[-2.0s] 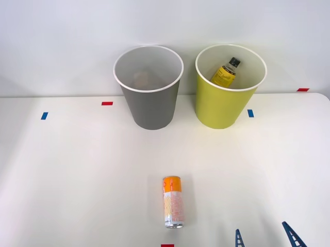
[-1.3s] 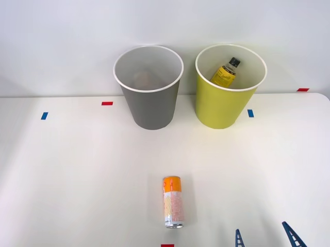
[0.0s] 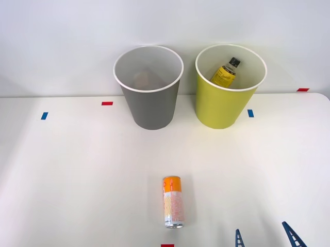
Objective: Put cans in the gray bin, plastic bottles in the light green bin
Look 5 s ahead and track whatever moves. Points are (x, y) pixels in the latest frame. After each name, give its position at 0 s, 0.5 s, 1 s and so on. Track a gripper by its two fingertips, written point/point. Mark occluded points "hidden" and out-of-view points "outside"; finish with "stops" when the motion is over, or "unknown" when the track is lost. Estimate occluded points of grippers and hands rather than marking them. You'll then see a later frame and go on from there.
robot's right gripper: (240, 232)/(283, 225) (240, 232)/(283, 225) (240, 232)/(283, 225) (240, 232)/(283, 225) (240, 232)/(283, 225) (240, 232)/(283, 225) (239, 233)/(282, 226) (240, 225)/(282, 221) (236, 204)/(275, 200) (226, 192)/(264, 190) (210, 179)/(245, 185)

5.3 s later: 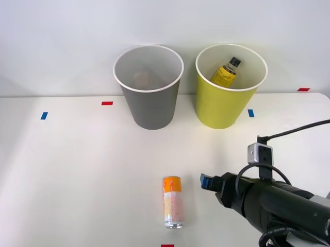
robot's right gripper: (202, 177)/(238, 185) (178, 169)/(210, 184) (176, 156)/(202, 181) (178, 164)/(208, 182) (168, 175)/(201, 188) (166, 180)/(200, 185) (167, 189)/(201, 191) (162, 192)/(196, 193) (163, 193)/(196, 195) (162, 192)/(193, 193) (174, 191)/(180, 191)

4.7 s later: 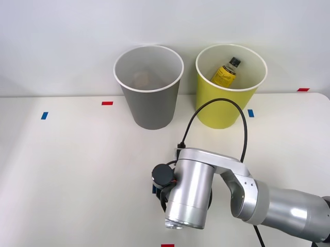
orange and white can: (173, 202) hidden (175, 186) (177, 165) (176, 141) (165, 103) (153, 65) (145, 39) (141, 31) (139, 71) hidden
robot's right gripper: (167, 191)/(186, 192) (177, 190)/(178, 190) (176, 173)/(176, 173) (173, 151)/(173, 151) (168, 130)/(169, 130) (159, 97)/(160, 96) (147, 51)/(148, 50) (141, 17)/(142, 17) (136, 11)/(137, 11) (125, 12)/(146, 11) (123, 22)/(156, 14)

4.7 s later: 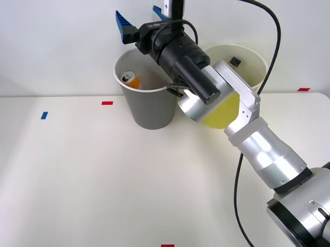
robot's right gripper: (119, 12)/(152, 8) (138, 32)/(169, 24) (166, 56)/(198, 45) (207, 107)/(238, 100) (234, 129)/(261, 132) (246, 145)/(274, 150) (257, 155)/(286, 162) (253, 171)/(292, 172) (249, 193)/(291, 190) (241, 216)/(284, 213) (234, 223)/(275, 220)

